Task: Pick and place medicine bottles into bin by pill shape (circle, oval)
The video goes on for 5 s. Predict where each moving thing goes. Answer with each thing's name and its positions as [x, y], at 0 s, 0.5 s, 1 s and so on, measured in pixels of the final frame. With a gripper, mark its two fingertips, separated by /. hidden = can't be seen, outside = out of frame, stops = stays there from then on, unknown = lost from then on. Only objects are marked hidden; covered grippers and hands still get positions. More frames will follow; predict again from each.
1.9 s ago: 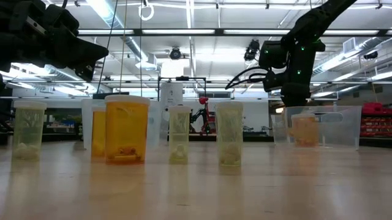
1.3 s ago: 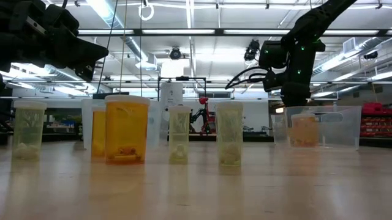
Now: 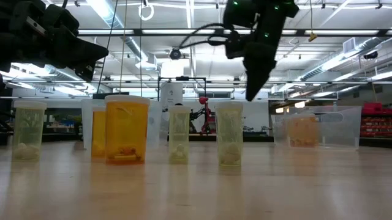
robot's left gripper: [108, 53]/[107, 52] [108, 53]/[107, 52] [108, 53]/[106, 52] [108, 53]/[106, 51] [108, 53]/[106, 52] [108, 53]/[107, 52] [108, 53]/[107, 52] [108, 53]/[106, 52] [108, 50]/[107, 48] [108, 33]/[107, 31] [120, 14]/[118, 12]
robot's right gripper: [248, 99]/[250, 101] [209, 89]/[211, 94] [176, 84]/[180, 92] [150, 70]/[158, 82] [129, 48]/[141, 66] [188, 73]/[182, 75] [206, 70]/[200, 77] [194, 64]/[184, 62] [227, 36]/[216, 42] [254, 38]/[242, 47] [279, 24]/[267, 36]

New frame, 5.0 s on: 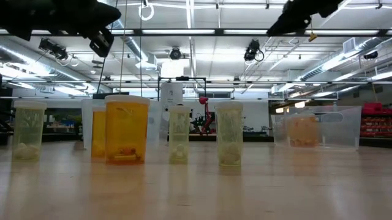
robot's left gripper: [120, 14]/[118, 12] [139, 18]/[134, 10] [137, 12]/[131, 1] [139, 10]/outside [136, 8]/outside [116, 37]/[106, 26] [84, 55]/[76, 47] [61, 82]/[54, 79] [18, 92]/[2, 87] [16, 127]/outside [32, 140]/[9, 140]
robot's right gripper: [279, 24]/[267, 36] outside/[294, 17] outside outside outside/[325, 4] [337, 5]/[327, 11] [333, 32]/[326, 35] stops

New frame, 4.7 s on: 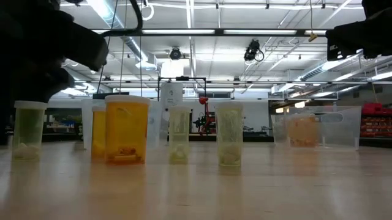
pale yellow pill bottle: [28, 131] [28, 131] [28, 131] [27, 131] [35, 115] [86, 72] [127, 66] hidden hidden hidden hidden
robot's left gripper: [26, 139]/outside [37, 139]/[18, 140] [37, 139]/[26, 140] [35, 139]/[25, 140] [39, 123]/[30, 123] [90, 81]/[84, 77] [129, 74]/[126, 71] [147, 94]/[146, 94] [153, 115]/[152, 116] [130, 131]/[129, 132] [128, 133]/[126, 134]

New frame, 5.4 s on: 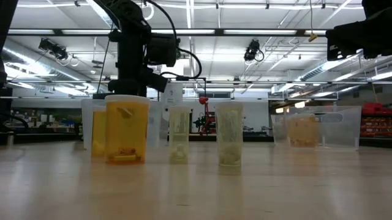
small orange pill bottle: [102, 132] [102, 132] [102, 132] [102, 132] [102, 132] [102, 132] [101, 131] [98, 129] [107, 111] [138, 80] [157, 79]
robot's left gripper: [134, 127]/[130, 128] [157, 101]/[153, 100] [156, 83]/[151, 76] [131, 76]/[121, 65] [115, 103]/[99, 96] [120, 109]/[105, 109] [112, 136]/[93, 142] [108, 140]/[98, 143] [107, 120]/[98, 122] [148, 84]/[143, 82] [162, 82]/[159, 81]

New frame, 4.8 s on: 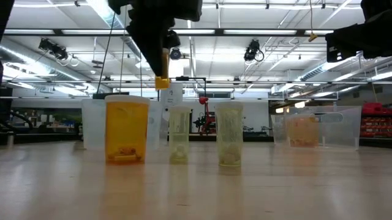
small orange pill bottle: [162, 68] [151, 94] [145, 110] hidden hidden hidden hidden hidden hidden hidden hidden
robot's left gripper: [164, 78]/[161, 76] [153, 92]/[150, 91] [149, 120]/[148, 122] [148, 131]/[148, 133] [149, 130]/[149, 133] [152, 120]/[151, 122] [173, 93]/[172, 95] [188, 86]/[189, 81] [198, 90]/[200, 80] [201, 109]/[198, 104] [191, 130]/[186, 132]
robot's right gripper: [333, 36]/[325, 39] [333, 36]/[325, 39] [333, 36]/[325, 39] [333, 36]/[325, 39] [333, 36]/[325, 39] [333, 36]/[325, 39] [333, 36]/[325, 39] [333, 36]/[325, 39] [333, 39]/[325, 42] [333, 51]/[324, 53] [333, 51]/[324, 53]

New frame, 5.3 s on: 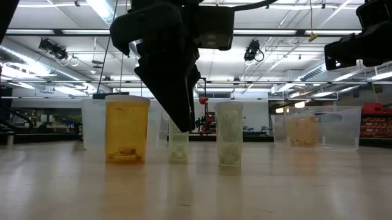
slim pale yellow pill bottle: [179, 134] [178, 119] [183, 70] [176, 81] hidden hidden hidden hidden hidden hidden hidden
robot's left gripper: [191, 130]/[188, 131] [188, 120]/[186, 120] [192, 74]/[192, 70] [181, 83]/[182, 81] [153, 102]/[152, 103] [150, 120]/[150, 122] [152, 125]/[154, 127] [152, 125]/[154, 127] [148, 117]/[149, 119] [173, 93]/[175, 93] [205, 81]/[207, 72]

